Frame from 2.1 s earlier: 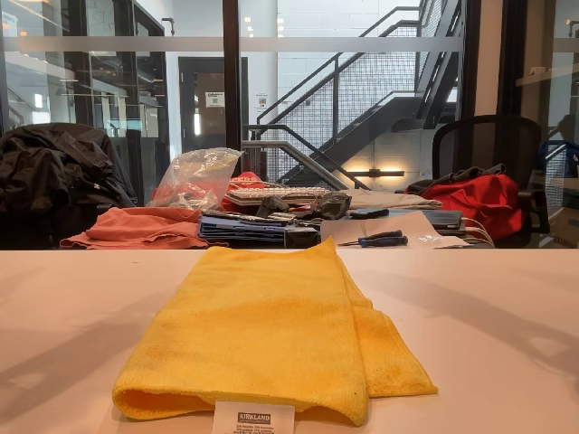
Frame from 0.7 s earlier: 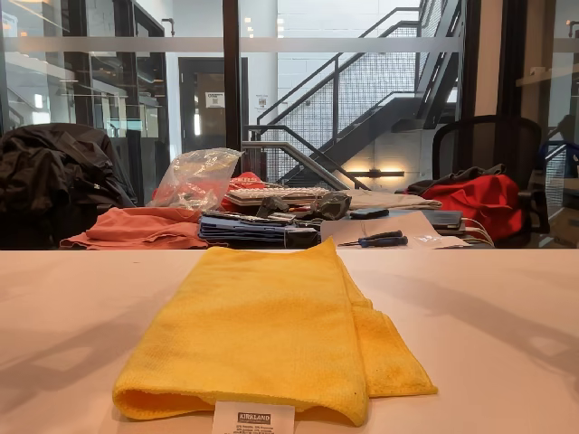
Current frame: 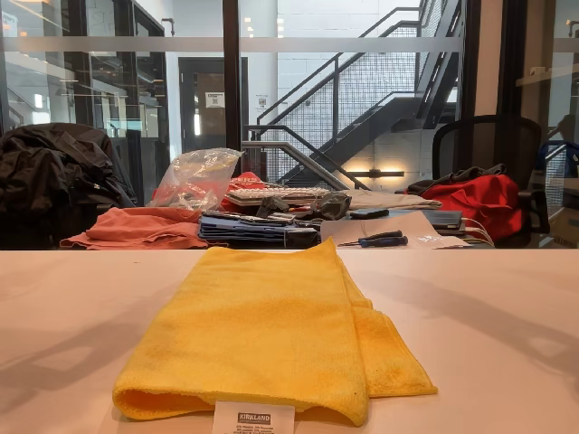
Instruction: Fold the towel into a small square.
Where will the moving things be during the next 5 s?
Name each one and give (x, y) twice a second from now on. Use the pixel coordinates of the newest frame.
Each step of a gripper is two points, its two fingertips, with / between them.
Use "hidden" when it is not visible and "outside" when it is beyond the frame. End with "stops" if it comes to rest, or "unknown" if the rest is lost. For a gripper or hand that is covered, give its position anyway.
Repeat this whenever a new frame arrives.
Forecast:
left gripper: outside outside outside outside outside outside outside outside (116, 32)/(125, 23) (115, 168)/(153, 148) (111, 313)/(161, 306)
right gripper: outside outside outside outside (409, 28)/(427, 47) (404, 41)/(422, 57) (400, 50)/(418, 66) (396, 62)/(415, 78) (404, 111)/(425, 125) (408, 115)/(430, 127) (449, 113)/(470, 127)

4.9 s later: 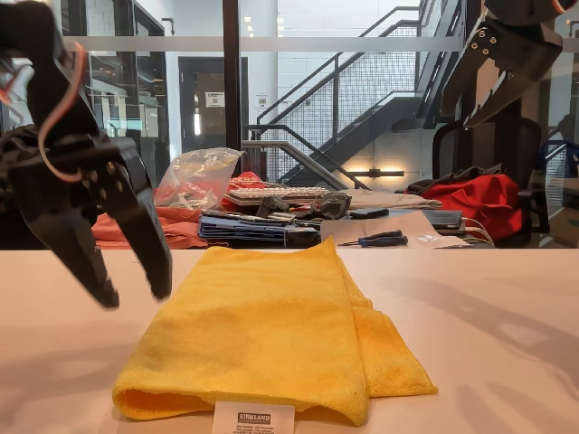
left gripper: (112, 306)/(162, 297) (103, 358)/(154, 360) (112, 399)/(165, 401) (125, 378)/(138, 380) (155, 327)/(167, 326) (146, 344)/(157, 342) (146, 343)/(158, 341) (149, 321)/(216, 305) (125, 208)/(194, 157) (46, 114)/(84, 70) (39, 103)/(76, 59)
right gripper: (446, 113)/(467, 127) (467, 115)/(489, 127) (468, 69)/(487, 81) (462, 101)/(482, 113) (455, 172)/(478, 179) (411, 254)/(439, 255) (384, 253)/(413, 259) (400, 235)/(428, 239) (404, 249)/(432, 253) (355, 353)/(387, 350) (327, 403)/(362, 397)

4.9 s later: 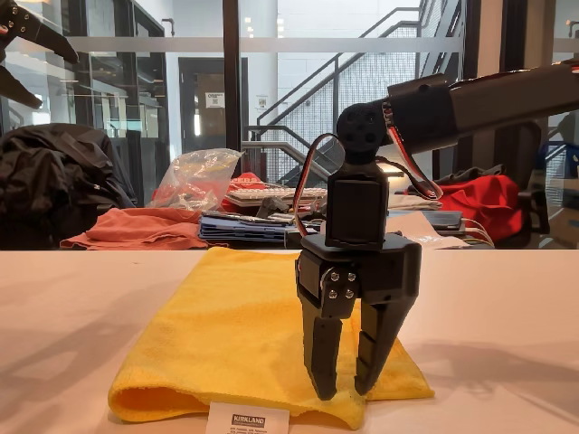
yellow towel: (265, 337) (266, 340) (270, 338) (283, 335) (291, 335) (298, 337) (299, 337) (298, 337) (297, 337) (295, 338) (293, 340)
left gripper: (39, 106)/(76, 61) (39, 88)/(73, 42) (37, 80)/(72, 31) (37, 80)/(72, 33) (37, 80)/(72, 33) (37, 80)/(72, 33) (37, 79)/(72, 31) (38, 80)/(72, 32) (38, 80)/(73, 32) (29, 80)/(64, 33) (18, 80)/(53, 34)
right gripper: (327, 399)/(362, 393) (328, 426)/(360, 421) (343, 414)/(361, 411) (378, 346)/(395, 344) (405, 330)/(420, 329) (439, 376)/(455, 372) (439, 389)/(456, 385) (424, 385)/(454, 379) (410, 381)/(452, 372) (408, 384)/(450, 376) (409, 389)/(449, 382)

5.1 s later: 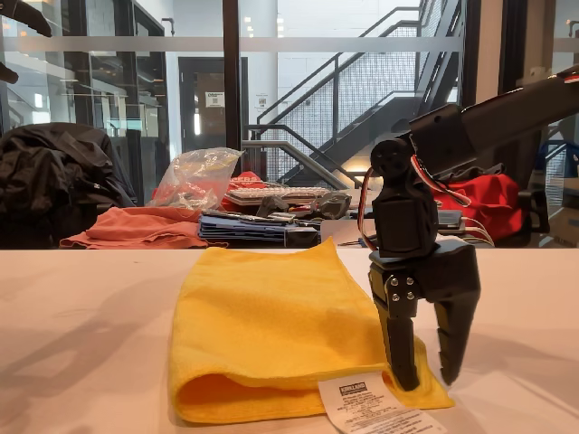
yellow towel: (292, 340) (287, 341) (278, 340) (281, 340) (297, 346) (292, 355) (298, 364) (296, 366) (292, 346) (325, 317) (336, 314)
left gripper: (15, 80)/(50, 34) (23, 82)/(57, 39) (31, 69)/(64, 26) (29, 73)/(63, 30) (50, 106)/(93, 69) (30, 111)/(79, 77) (24, 113)/(72, 79) (23, 114)/(71, 80) (26, 115)/(74, 80) (30, 127)/(78, 94) (32, 131)/(80, 99)
right gripper: (409, 390)/(449, 383) (398, 394)/(452, 392) (380, 392)/(418, 395) (398, 390)/(421, 391) (421, 361)/(444, 357) (407, 355)/(432, 349) (413, 380)/(439, 369) (378, 341)/(411, 327) (339, 247)/(365, 246) (371, 196)/(389, 202) (391, 201)/(406, 208)

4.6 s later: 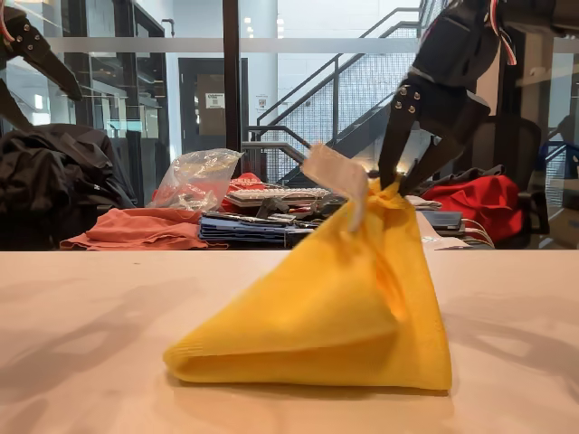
yellow towel: (337, 309) (336, 315) (335, 321) (338, 319) (341, 318) (353, 318) stops
left gripper: (32, 131)/(80, 99) (32, 132)/(80, 99) (33, 132)/(80, 99) (32, 130)/(79, 98) (31, 129)/(79, 97) (29, 124)/(77, 92) (128, 182)/(185, 155) (208, 210)/(266, 182) (277, 228)/(333, 196) (346, 245)/(400, 211) (325, 282)/(385, 260)
right gripper: (386, 188)/(402, 194) (393, 206)/(407, 213) (399, 224)/(413, 231) (397, 219)/(430, 229) (395, 214)/(448, 227) (400, 216)/(459, 226) (397, 218)/(457, 228) (438, 206)/(492, 220) (489, 191)/(535, 210) (540, 175)/(577, 201) (546, 178)/(577, 204)

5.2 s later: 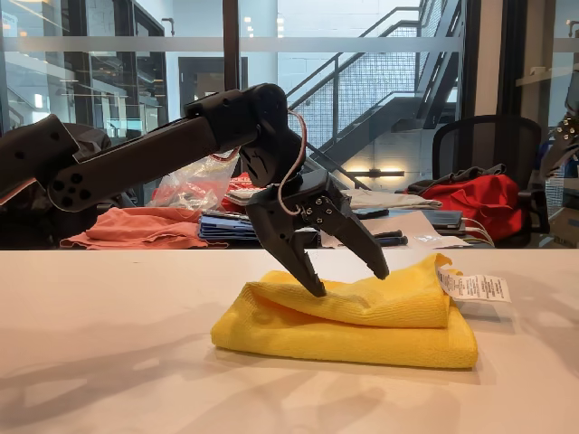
yellow towel: (354, 319) (354, 320) (347, 314) (337, 309) (323, 306) (320, 306) stops
left gripper: (322, 295)/(384, 277) (308, 315)/(363, 303) (300, 281)/(328, 274) (274, 253)/(286, 248) (255, 251)/(285, 238) (231, 254)/(285, 225) (249, 230)/(311, 190) (253, 224)/(310, 189) (254, 273)/(271, 265) (248, 311)/(258, 309) (242, 330)/(254, 329)
right gripper: (544, 178)/(577, 204) (542, 177)/(577, 204) (537, 157)/(577, 185) (524, 146)/(565, 175) (520, 175)/(562, 204) (519, 175)/(563, 205) (517, 174)/(561, 203) (521, 173)/(564, 203) (522, 173)/(565, 203) (519, 165)/(562, 195) (517, 159)/(560, 189)

